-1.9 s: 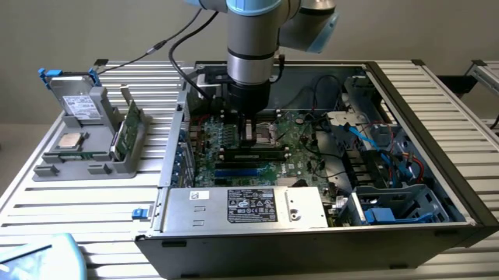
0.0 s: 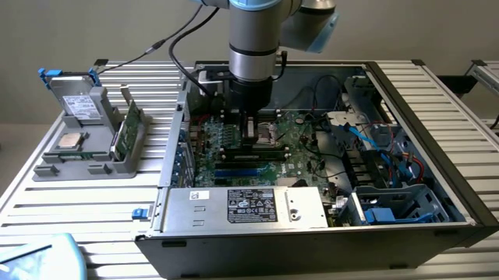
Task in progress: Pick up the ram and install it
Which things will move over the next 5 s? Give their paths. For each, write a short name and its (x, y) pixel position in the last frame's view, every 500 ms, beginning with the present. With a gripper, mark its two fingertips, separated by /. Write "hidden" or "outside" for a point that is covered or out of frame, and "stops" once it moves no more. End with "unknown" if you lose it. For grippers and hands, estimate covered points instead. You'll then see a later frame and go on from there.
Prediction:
gripper: (245, 149)/(245, 149) (250, 149)/(250, 149) (254, 149)/(254, 149) stops

